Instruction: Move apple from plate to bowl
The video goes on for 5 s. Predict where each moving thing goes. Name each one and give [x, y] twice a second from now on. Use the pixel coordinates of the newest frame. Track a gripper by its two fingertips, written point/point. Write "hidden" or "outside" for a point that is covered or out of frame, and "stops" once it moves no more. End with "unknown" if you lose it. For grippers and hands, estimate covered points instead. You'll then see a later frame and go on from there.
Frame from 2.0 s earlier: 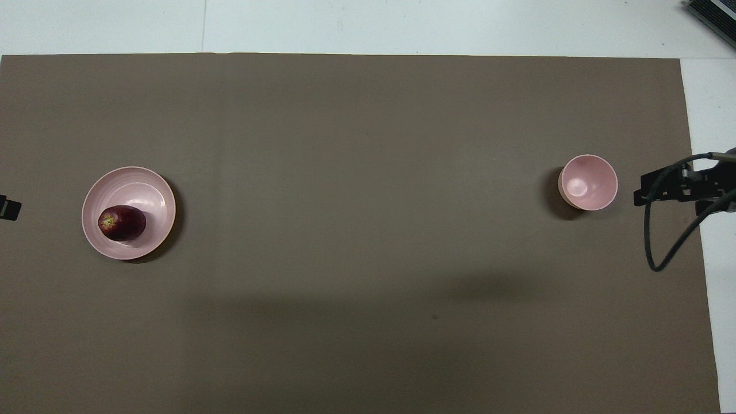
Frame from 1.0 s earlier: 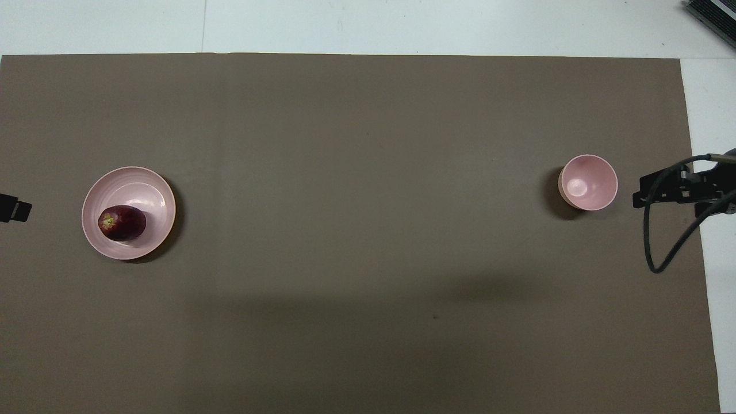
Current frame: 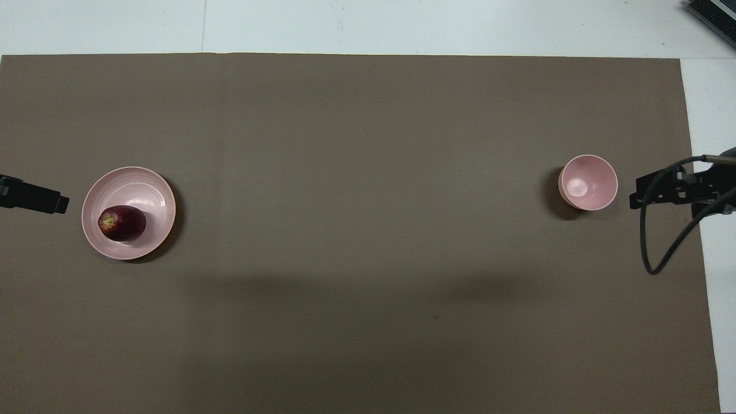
dark red apple: [122, 223] [122, 223] [122, 223] [122, 223] [122, 223] [125, 223] [131, 215] [139, 205] [173, 197] [242, 203] [309, 209]
robot's left gripper: [80, 205]/[23, 192] [101, 212]/[51, 199] [111, 224]/[64, 214] [126, 221]/[82, 212] [137, 226]/[96, 218] [138, 222]/[103, 216] [135, 217]/[104, 211] [155, 199]/[125, 194] [221, 191]/[196, 192] [281, 190]/[259, 196] [335, 200]/[312, 208]
robot's right gripper: [693, 211]/[634, 202] [693, 211]/[634, 203] [691, 212]/[632, 204] [691, 213]/[632, 204] [690, 216]/[631, 207] [687, 219]/[628, 211] [676, 223]/[617, 215] [634, 237]/[580, 221] [561, 248]/[519, 214] [494, 249]/[464, 203] [426, 228]/[412, 177]

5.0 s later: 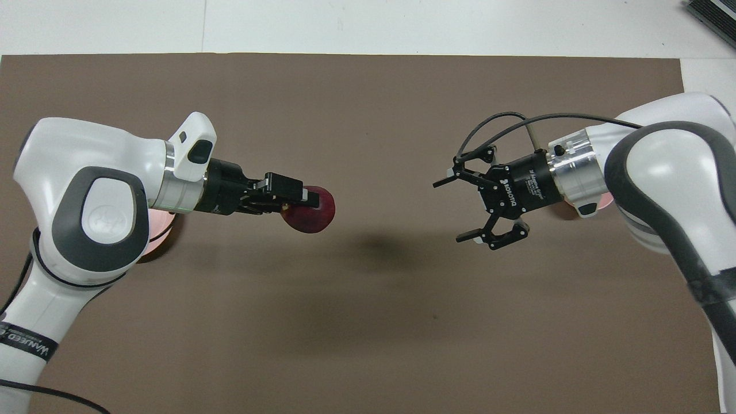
dark red apple: [308, 209] [328, 209] [357, 202] [355, 199] [355, 198] [356, 196] [362, 191] [392, 186] [444, 183] [496, 182] [541, 177]
robot's left gripper: [334, 200]/[310, 208] [360, 196]/[335, 206] [364, 191]/[339, 201] [362, 188]/[337, 199] [361, 186]/[336, 197] [361, 186]/[333, 197] [328, 194]/[287, 196] [234, 183]/[187, 178] [177, 169]/[127, 161] [135, 160]/[76, 151] [99, 168]/[36, 160]
robot's right gripper: [429, 229]/[414, 178] [388, 220]/[380, 168] [376, 224]/[368, 172] [357, 224]/[352, 172] [352, 221]/[348, 177] [352, 220]/[348, 176] [355, 218]/[352, 174] [394, 211]/[384, 167] [451, 201]/[436, 161] [508, 191]/[487, 161] [557, 185]/[525, 166]

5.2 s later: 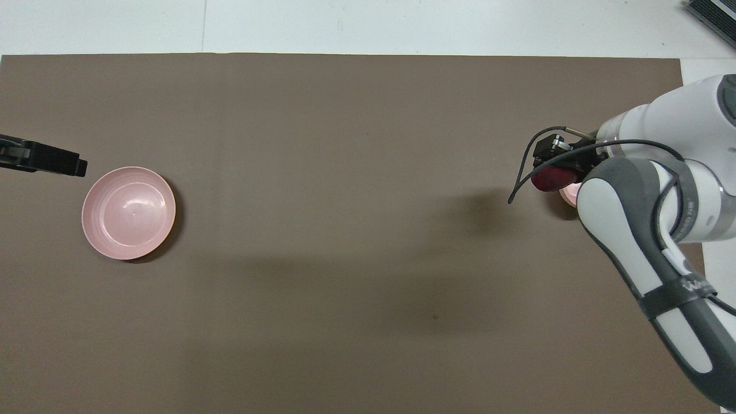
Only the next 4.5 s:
dark red apple: [557, 174] [590, 174] [602, 184] [594, 182] [588, 183] stops
robot's left gripper: [77, 167]/[13, 158] [53, 178]/outside [36, 202]/outside [36, 204]/outside [32, 204]/outside [24, 204]/outside [26, 204]/outside [27, 204]/outside [30, 203]/outside [37, 207]/outside
robot's right gripper: [574, 176]/[538, 161] [613, 174]/[575, 164] [624, 189]/[588, 178] [616, 187]/[576, 175] [632, 177]/[586, 163] [656, 169]/[604, 166] [662, 186]/[605, 187] [678, 199]/[619, 200] [688, 204]/[628, 204] [693, 197]/[631, 197]

